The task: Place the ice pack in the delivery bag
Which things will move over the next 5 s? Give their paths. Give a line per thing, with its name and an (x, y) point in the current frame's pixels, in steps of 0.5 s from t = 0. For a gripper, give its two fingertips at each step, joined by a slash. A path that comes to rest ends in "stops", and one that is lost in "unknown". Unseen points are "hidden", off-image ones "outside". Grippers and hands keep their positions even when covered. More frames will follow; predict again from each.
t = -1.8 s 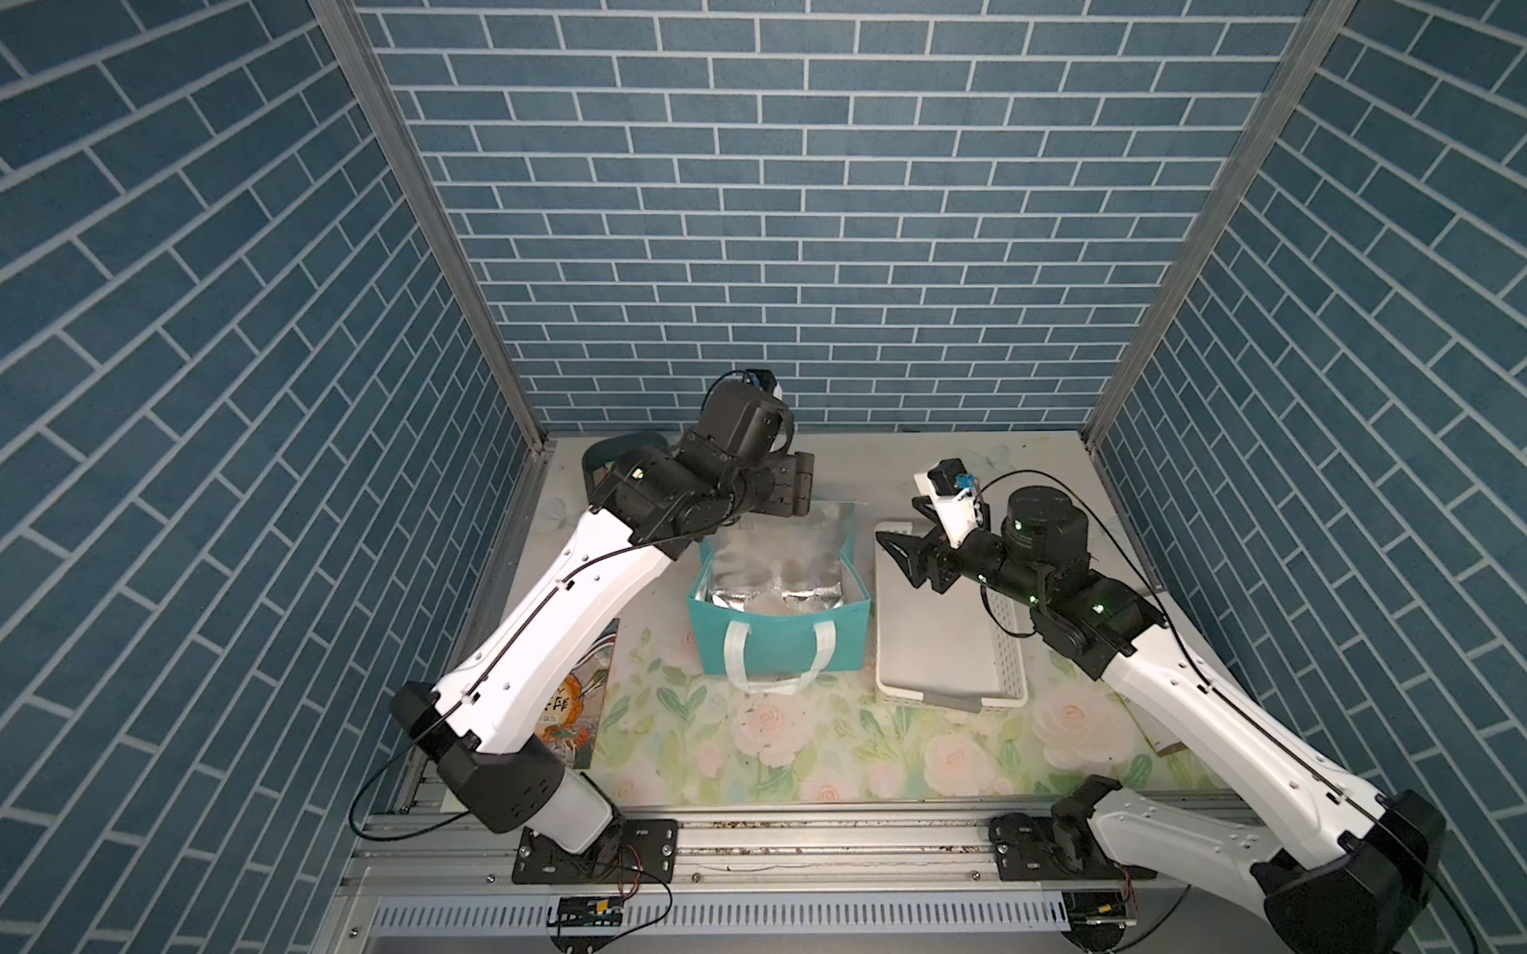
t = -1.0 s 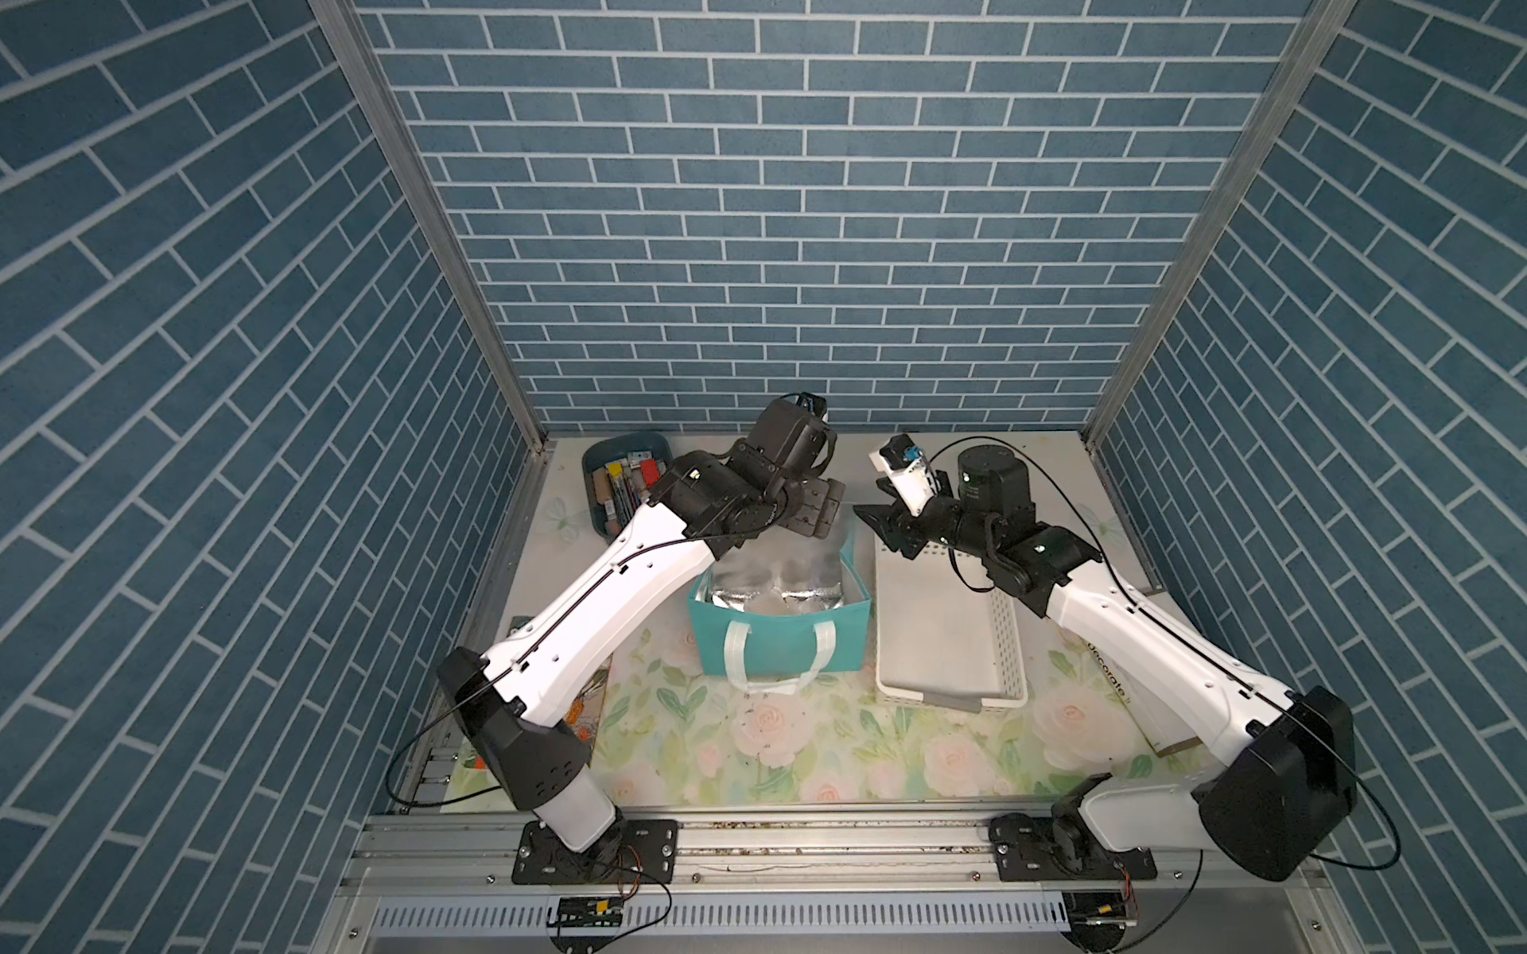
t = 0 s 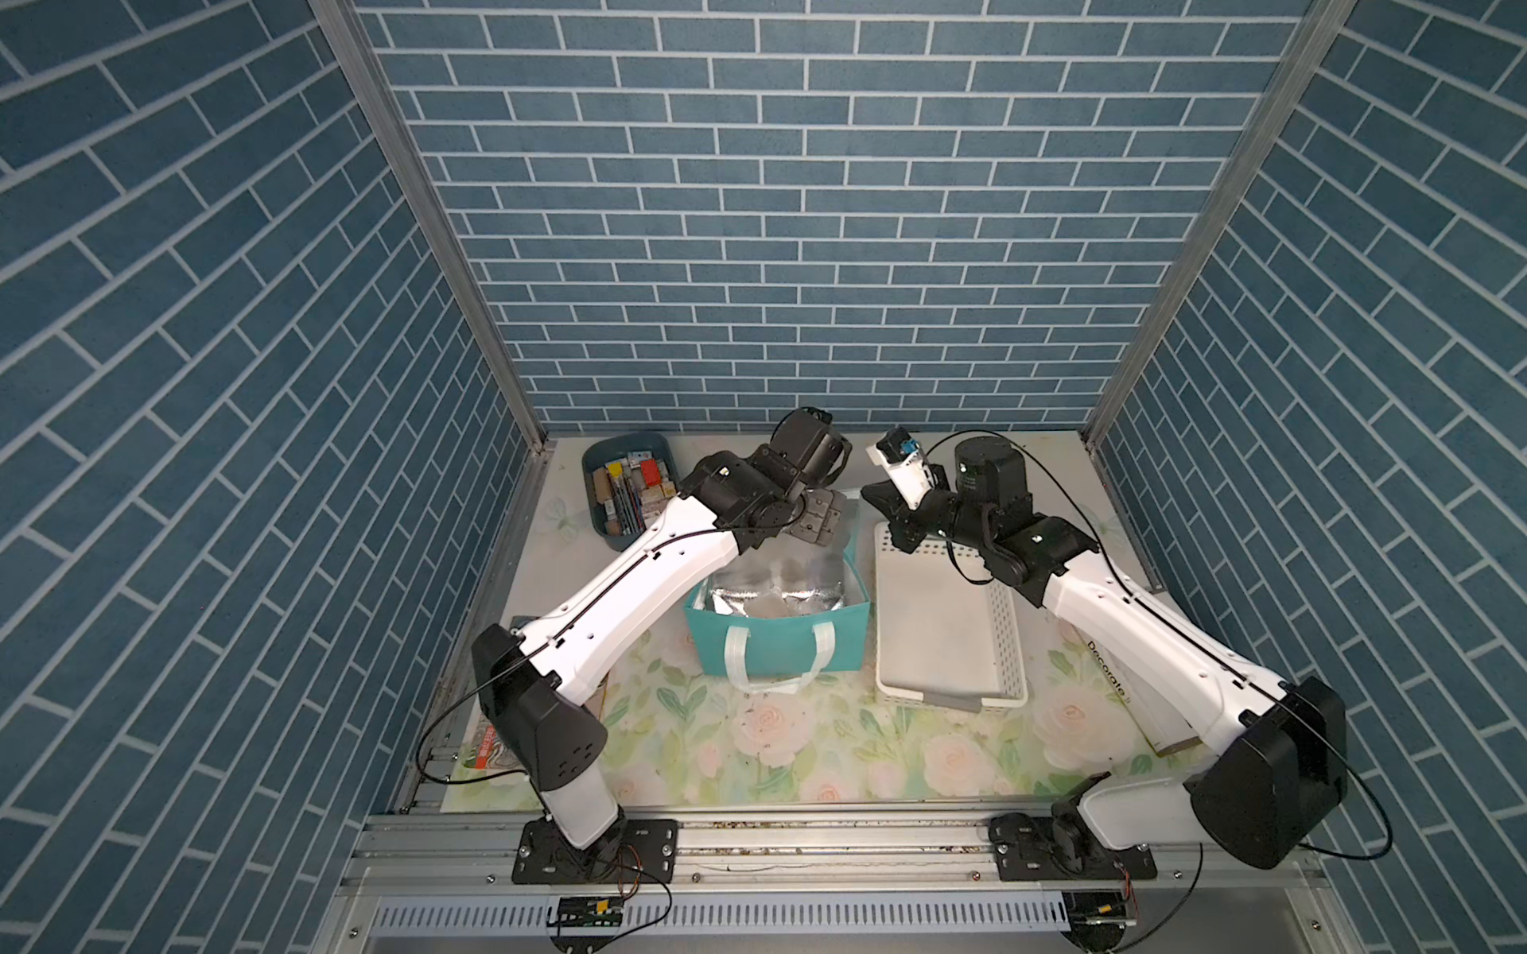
white plastic basket: (947, 613) (947, 613) (947, 613) (947, 613) (947, 613) (947, 613) (947, 613) (947, 613) (951, 605) (966, 570) (966, 570)
robot's left gripper: (769, 489)/(824, 511) (749, 490)/(803, 505) (742, 488)/(797, 499) (670, 503)/(731, 506) (649, 516)/(710, 512) (665, 518)/(725, 509) (668, 518)/(729, 508) (663, 527)/(723, 517) (642, 533)/(706, 520) (636, 563)/(698, 544) (660, 552)/(718, 531)
robot's right gripper: (864, 492)/(865, 491) (859, 487)/(860, 486) (855, 488)/(855, 487) (842, 457)/(843, 457) (852, 419)/(853, 419) (949, 482)/(950, 482) (964, 596)/(965, 596) (969, 603)/(970, 603) (976, 549)/(977, 550) (984, 507)/(985, 507) (981, 557)/(1002, 565)

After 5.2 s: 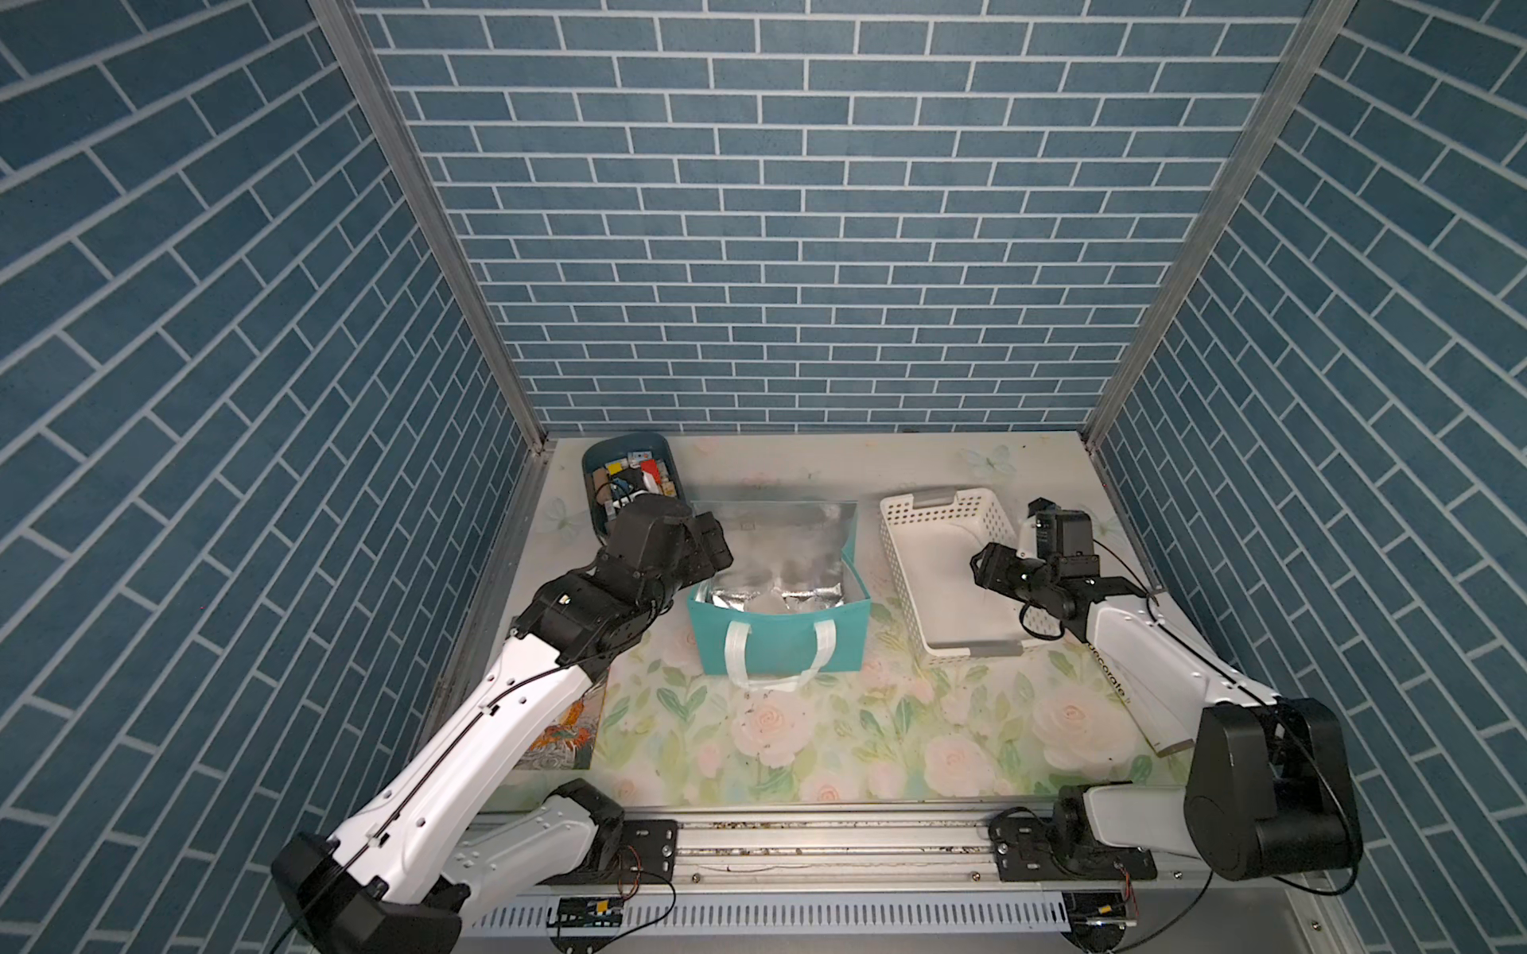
teal insulated delivery bag: (780, 591) (780, 591) (778, 589) (778, 578) (797, 576) (813, 580) stops
robot's left gripper: (662, 550)/(719, 527) (651, 541)/(706, 513) (649, 533)/(704, 504) (633, 529)/(693, 502) (672, 548)/(728, 540) (680, 589)/(730, 584) (697, 579)/(749, 579) (721, 568)/(770, 576) stops
robot's right gripper: (973, 560)/(1004, 572) (894, 569)/(928, 546) (860, 624)/(885, 584) (854, 573)/(854, 572) (897, 543)/(898, 543) (907, 540)/(908, 540) (895, 571)/(927, 545) (876, 600)/(897, 577) (822, 598)/(843, 571) (800, 613)/(822, 571) (793, 603)/(809, 559)

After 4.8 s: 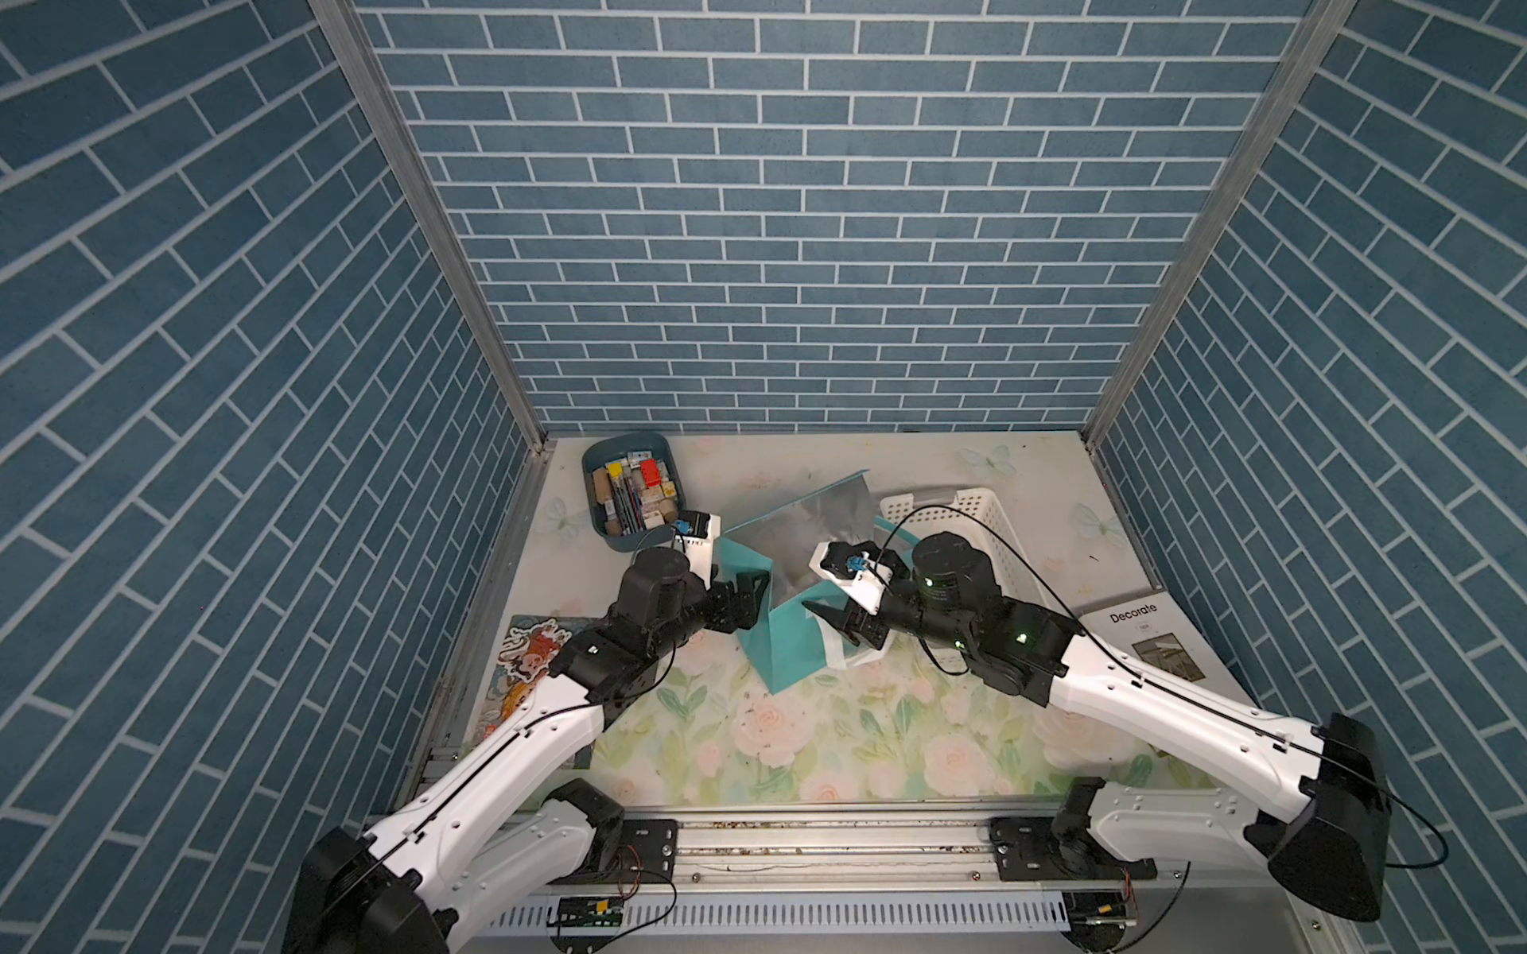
robot's left gripper: (719, 569)/(768, 577) (715, 569)/(761, 576) (702, 559)/(746, 566) (719, 563)/(751, 569) (735, 562)/(760, 569) (739, 564)/(760, 568) (740, 569)/(758, 572) (721, 570)/(753, 577) (736, 585)/(767, 590) (764, 578)/(777, 579) (757, 586)/(767, 587)
robot's right gripper: (804, 604)/(824, 559) (785, 615)/(794, 579) (776, 611)/(781, 588) (783, 620)/(789, 589) (781, 617)/(785, 596) (785, 590)/(785, 588) (777, 559)/(777, 558) (776, 558)/(777, 556) (777, 559)/(777, 558) (777, 566)/(790, 546) (776, 474)/(806, 468)

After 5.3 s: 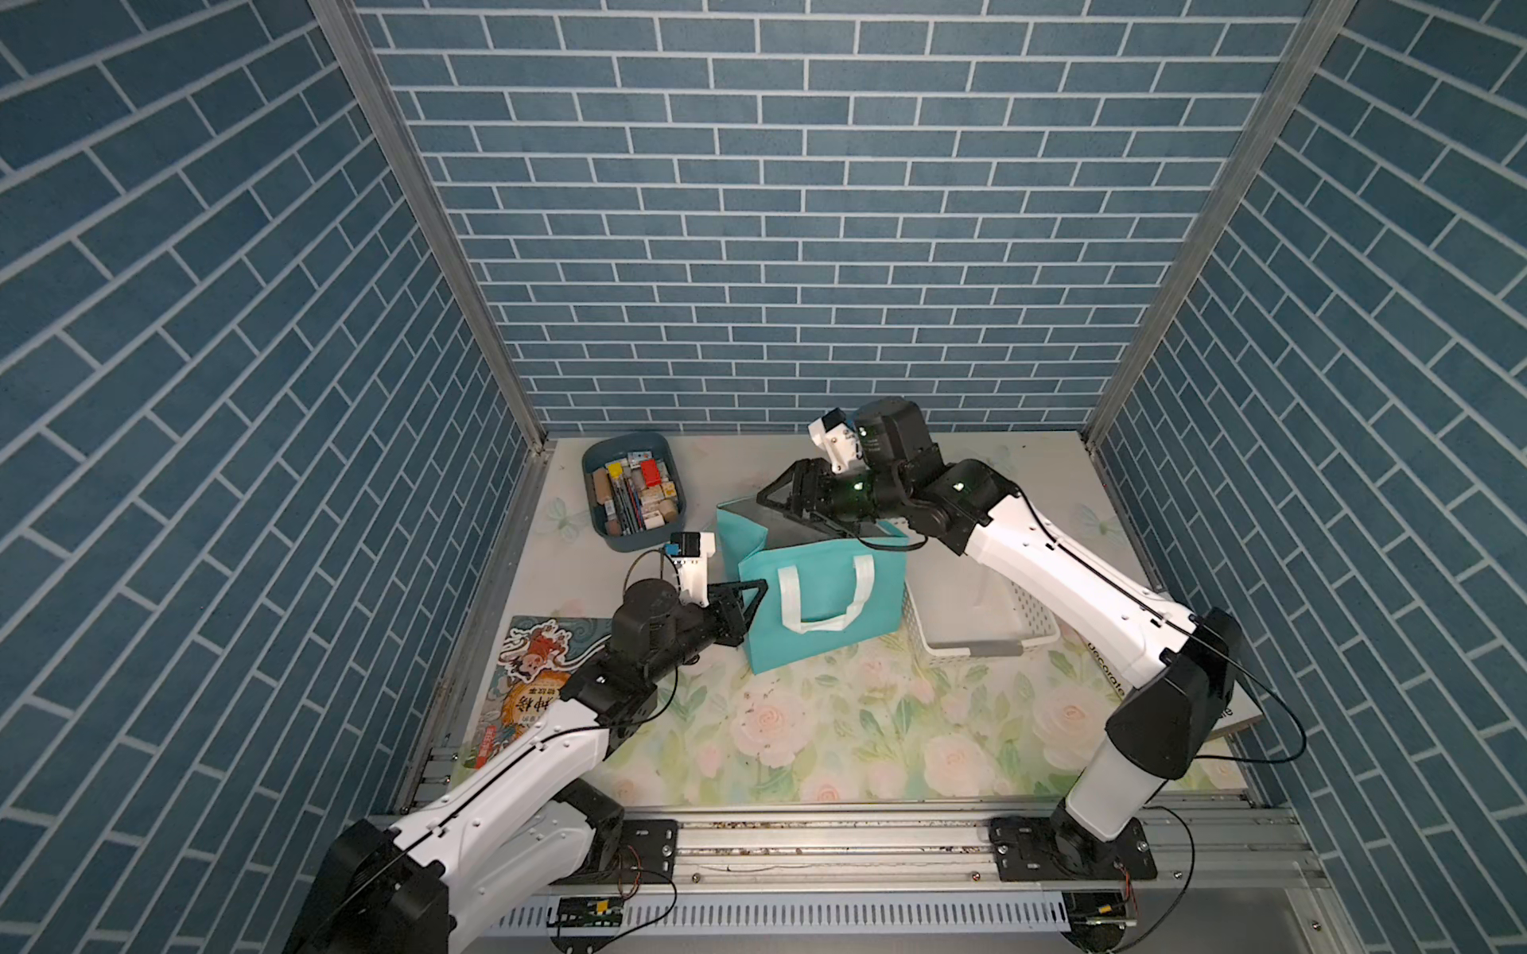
robot's left gripper: (757, 584)/(766, 585) (755, 589)/(764, 589) (754, 589)/(764, 590) (758, 590)/(768, 591) (759, 590)/(767, 591) (764, 585)/(770, 585) (759, 572)/(760, 572) (764, 556)/(765, 556) stops
robot's right gripper: (758, 498)/(784, 512) (736, 509)/(758, 531) (760, 499)/(778, 525) (753, 485)/(765, 504) (756, 489)/(767, 507) (760, 495)/(762, 498) (760, 496)/(760, 497) (768, 502)/(769, 503) (771, 520)/(772, 520) (772, 526)/(773, 526) (775, 537)/(776, 537)

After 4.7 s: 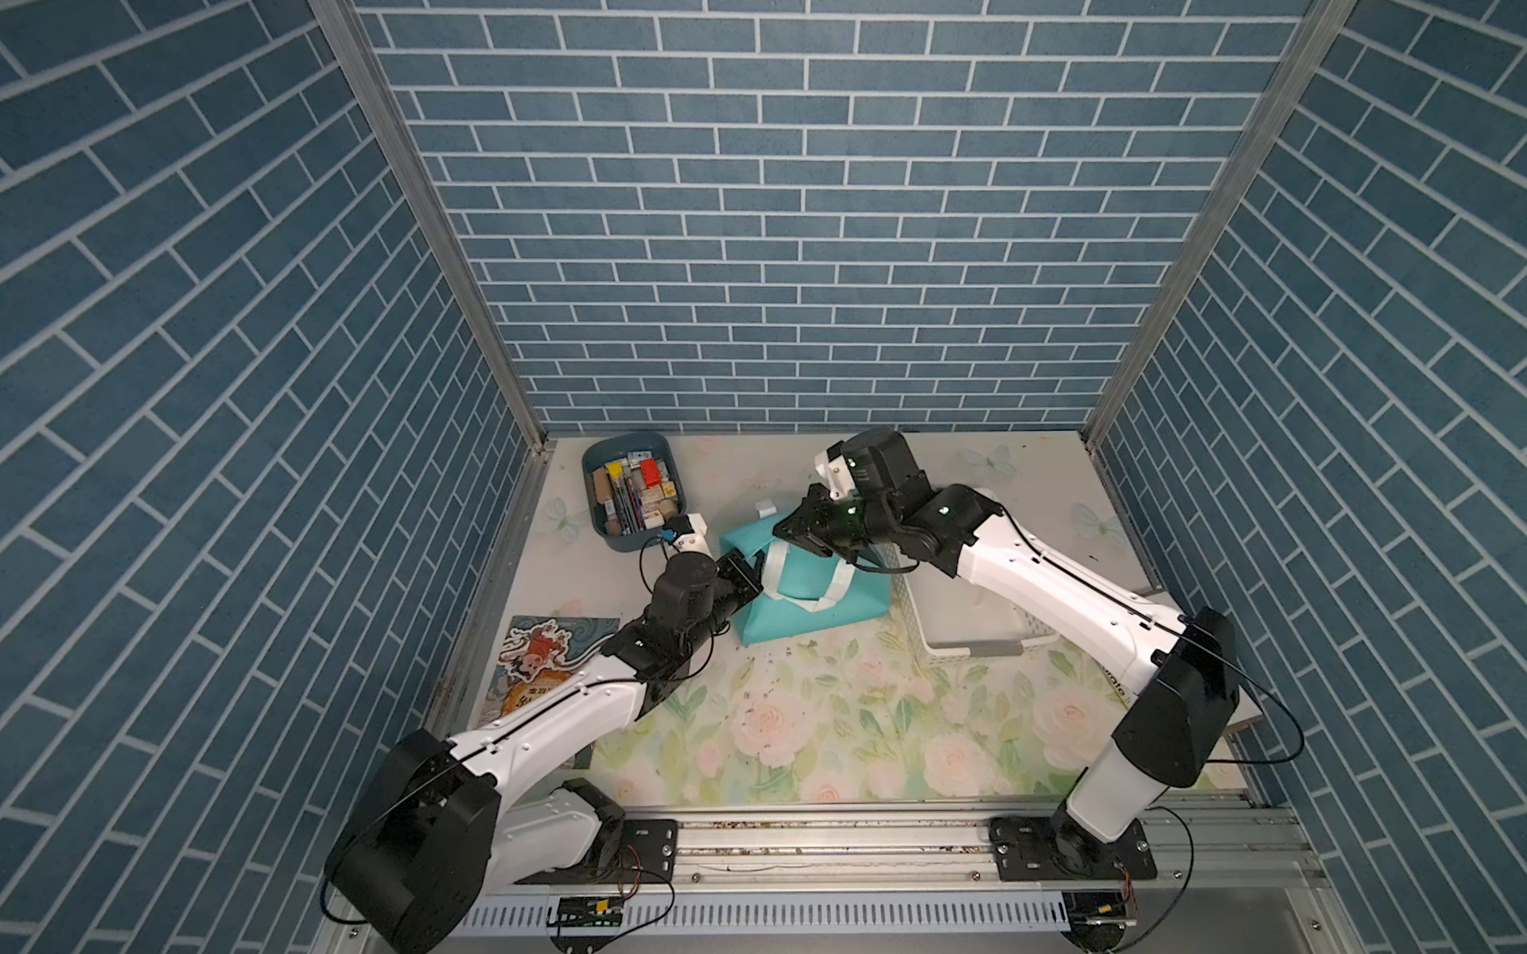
robot's left gripper: (759, 553)/(761, 552) (758, 552)/(759, 551) (758, 560)/(759, 559) (758, 561)/(759, 559) (760, 561)/(761, 560) (761, 561)/(764, 557) (732, 565)/(738, 559) (726, 571)/(728, 569) (739, 567)/(740, 566) (723, 569)/(731, 562) (720, 506)/(758, 501)

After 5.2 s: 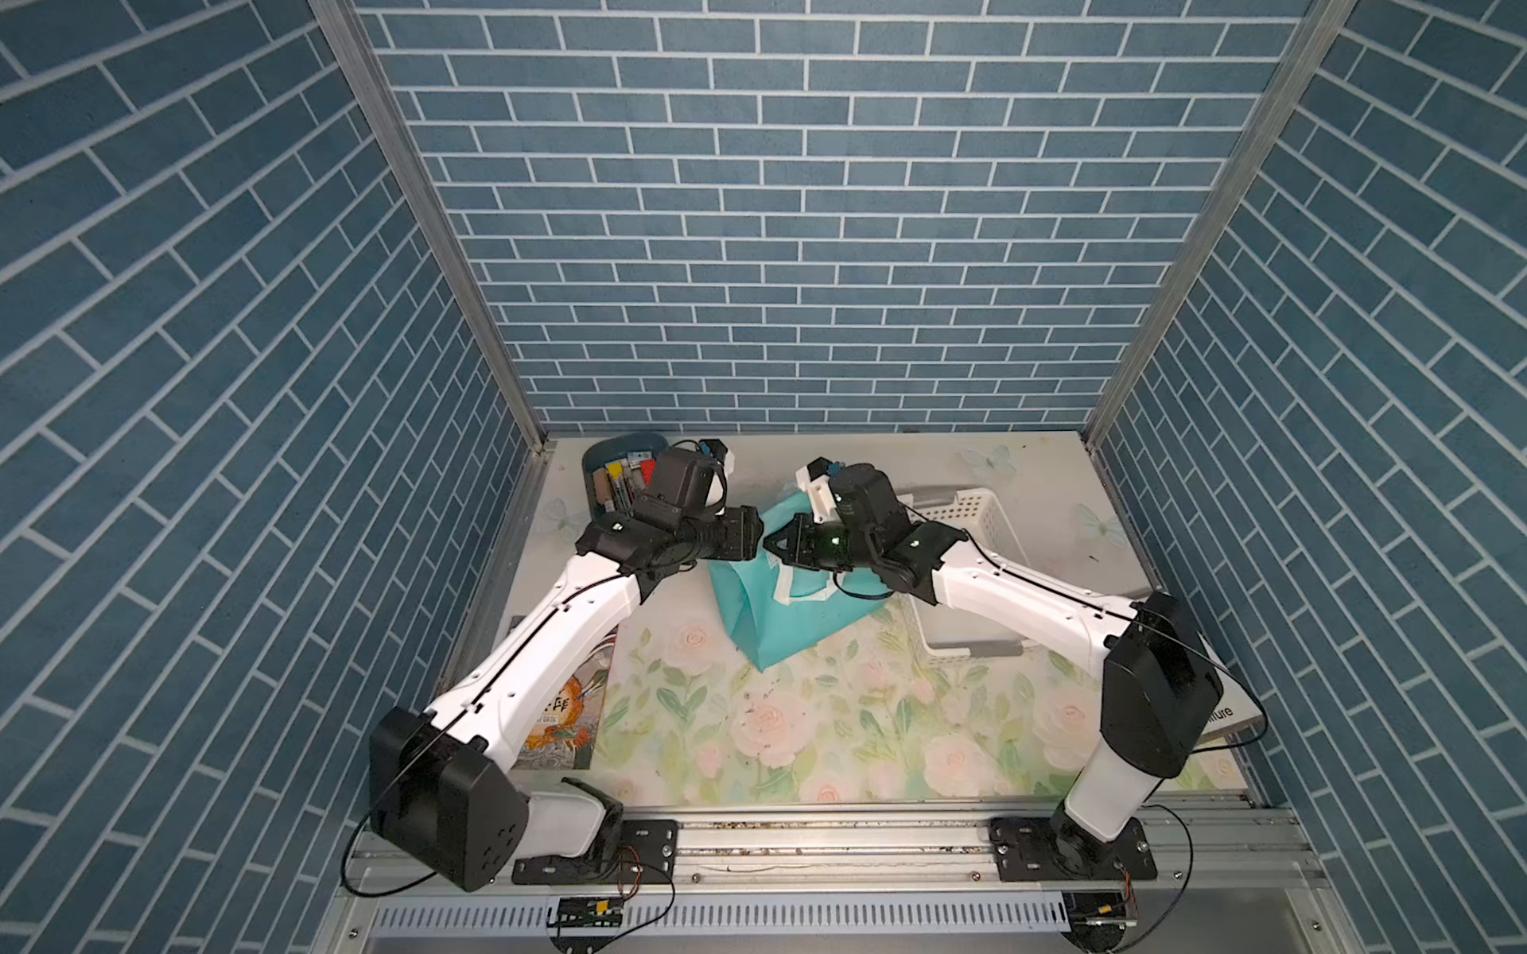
robot's left gripper: (723, 525)/(762, 527) (723, 543)/(757, 550) (747, 552)/(749, 552) (747, 553)/(749, 553) (746, 559)/(748, 560) (745, 563)/(747, 563) (747, 573)/(749, 574) (748, 582)/(750, 583) (751, 585)/(753, 585) (746, 587)/(748, 587) (726, 545)/(760, 551)
robot's right gripper: (764, 544)/(765, 544) (764, 544)/(765, 544) (764, 545)/(765, 546) (765, 545)/(775, 545) (830, 528)/(854, 519) (873, 562)/(902, 533) (867, 558)/(884, 538) (851, 528)/(854, 525) (836, 516)/(837, 514) stops

